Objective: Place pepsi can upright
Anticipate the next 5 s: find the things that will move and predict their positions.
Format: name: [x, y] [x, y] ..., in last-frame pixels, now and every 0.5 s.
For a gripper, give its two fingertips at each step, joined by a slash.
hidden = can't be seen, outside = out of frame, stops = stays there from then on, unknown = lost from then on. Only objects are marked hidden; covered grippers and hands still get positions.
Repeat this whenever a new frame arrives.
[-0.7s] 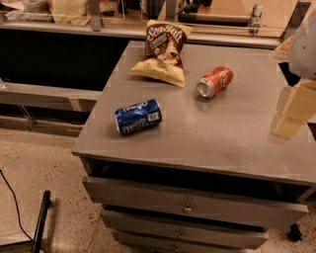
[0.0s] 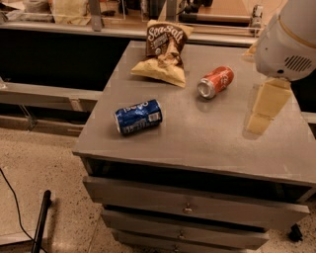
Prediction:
blue pepsi can: [138, 117] [138, 117] [138, 117] [138, 117] [138, 117] [138, 117] [138, 117] [139, 117] [142, 116] [147, 115] [159, 107]
robot gripper with yellow fingers: [250, 136]/[244, 57] [215, 133]/[211, 59] [179, 131]/[178, 61] [149, 132]/[148, 67] [138, 142]/[135, 80] [133, 150]/[128, 92] [131, 153]/[127, 97] [131, 150]/[127, 100] [131, 144]/[127, 107] [133, 137]/[129, 109] [138, 126]/[136, 98]

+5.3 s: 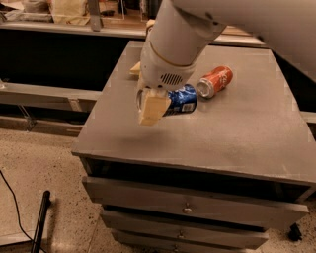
blue pepsi can: [167, 101] [180, 106] [182, 107] [181, 106] [180, 98] [182, 90] [189, 94] [197, 102] [202, 112] [202, 115] [202, 118]
robot gripper with yellow fingers: [142, 117]/[141, 88] [156, 117]/[156, 90] [158, 116]/[159, 89] [157, 115]/[158, 88] [160, 103]/[161, 79] [166, 89]/[166, 68] [175, 88]/[176, 70] [184, 94]/[186, 76] [190, 103]/[193, 86] [189, 107]/[194, 89] [196, 118]/[205, 88]

